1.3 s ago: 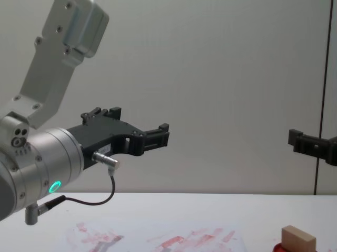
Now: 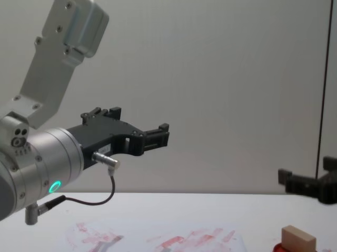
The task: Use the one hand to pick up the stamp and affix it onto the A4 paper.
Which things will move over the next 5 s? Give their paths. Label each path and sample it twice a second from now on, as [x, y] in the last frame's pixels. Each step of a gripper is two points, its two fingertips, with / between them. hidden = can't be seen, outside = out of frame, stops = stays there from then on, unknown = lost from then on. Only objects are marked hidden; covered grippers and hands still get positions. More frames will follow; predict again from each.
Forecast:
wooden block stamp: [299, 240] [299, 240] [299, 240] [300, 240] [298, 236] [285, 219] [265, 227] [250, 243] [246, 251] hidden hidden
right gripper: [284, 176]/[329, 163] [282, 208]/[325, 192] [280, 239]/[321, 222] [290, 242]/[317, 231] [296, 240]/[311, 234] [283, 222]/[299, 216] [264, 230]/[280, 224] [250, 244]/[265, 240] [246, 251]/[262, 251] outside outside

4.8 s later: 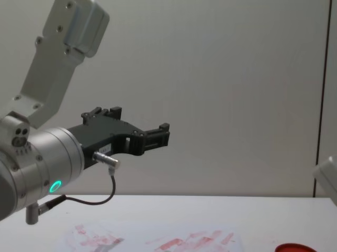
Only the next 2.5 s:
wooden block stamp: hidden [246, 243] [267, 208] [288, 215] [296, 230] [297, 238]
right gripper: outside [245, 247]/[262, 241] [266, 212]/[282, 206] [286, 219]/[302, 213] [293, 234]/[311, 226] [290, 242]/[314, 229]

